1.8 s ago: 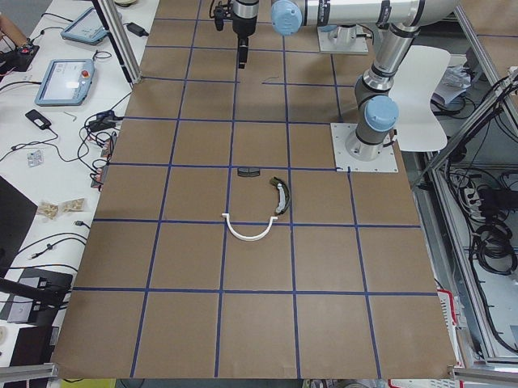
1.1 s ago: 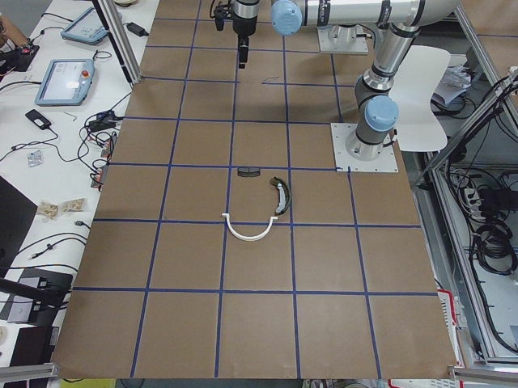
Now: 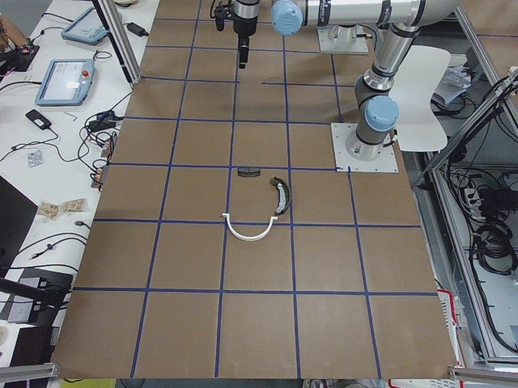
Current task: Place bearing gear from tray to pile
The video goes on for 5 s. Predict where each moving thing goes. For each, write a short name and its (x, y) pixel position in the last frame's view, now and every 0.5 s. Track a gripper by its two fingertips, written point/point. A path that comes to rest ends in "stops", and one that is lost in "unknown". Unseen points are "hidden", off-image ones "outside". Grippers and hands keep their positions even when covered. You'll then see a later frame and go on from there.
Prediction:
robot's right gripper: outside outside outside outside outside outside outside (230, 17)/(229, 16) (235, 48)/(234, 47) (247, 72)/(246, 70) (252, 81)/(251, 80)

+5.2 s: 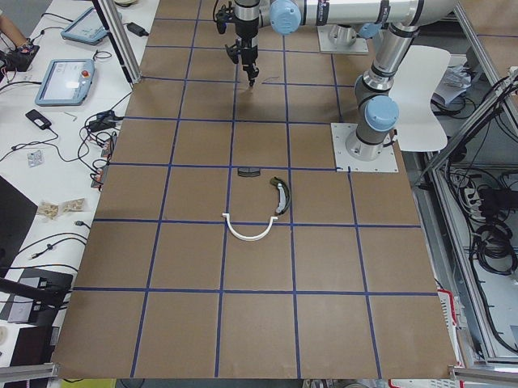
small black bearing gear: (251, 83) (250, 83) (249, 82) (249, 82) (249, 82) (249, 82) (249, 83) (249, 83) (249, 83) (246, 90) (238, 105)
robot's left gripper: (246, 71)/(247, 54) (246, 71)/(247, 55) (247, 72)/(247, 56) (242, 71)/(240, 56) (240, 76)/(238, 63) (239, 80)/(237, 67) (243, 85)/(241, 72) (250, 90)/(247, 77) (250, 90)/(248, 80) (249, 85)/(248, 82) (239, 84)/(239, 81)
robot's right gripper: (253, 84)/(252, 82) (253, 85)/(248, 79) (241, 60)/(237, 50) (238, 18)/(239, 10) outside outside outside outside outside stops

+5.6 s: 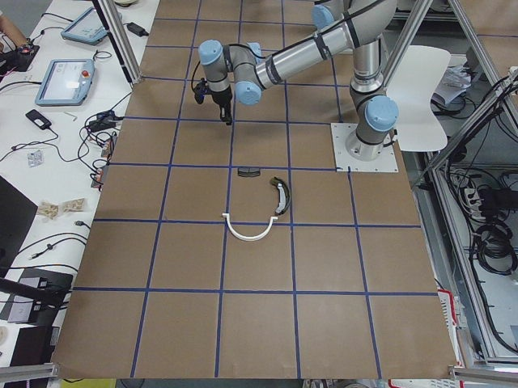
small black bearing gear: (229, 123) (239, 162) (246, 189) (248, 192) stops
robot's left gripper: (230, 126)/(230, 122) (243, 171)/(244, 166) (248, 191)/(249, 184) (240, 176)/(243, 158) (223, 106)/(224, 89) (227, 64)/(228, 48) (229, 58)/(231, 42) (229, 57)/(230, 42) (230, 60)/(231, 44) (235, 64)/(235, 51) (243, 78)/(242, 66)
robot's right gripper: outside outside outside (233, 27)/(234, 25) (236, 58)/(238, 55) (247, 77)/(249, 75) (253, 83)/(255, 81) (248, 81)/(254, 75) (238, 54)/(246, 47) (244, 16)/(250, 8) outside

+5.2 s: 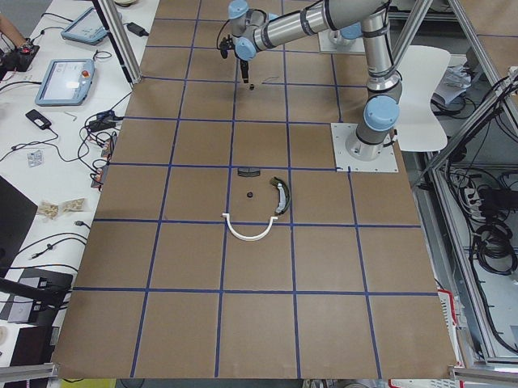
small black bearing gear: (252, 86) (252, 86) (252, 86) (252, 86) (249, 104) (246, 130) (242, 156) (246, 182) stops
robot's left gripper: (246, 84)/(246, 71) (252, 92)/(251, 81) (254, 94)/(253, 84) (253, 90)/(253, 86) (249, 87)/(249, 84) (244, 108)/(244, 104) (243, 157)/(243, 152) (249, 186)/(249, 180) (249, 188)/(249, 180) (233, 154)/(234, 135) (222, 82)/(222, 66)

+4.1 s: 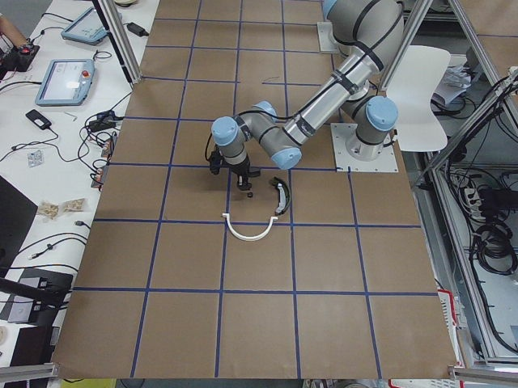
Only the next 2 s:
robot's left gripper: (247, 188)/(247, 175) (229, 135)/(229, 117) (222, 73)/(222, 57) (226, 59)/(227, 43) (235, 61)/(236, 45)

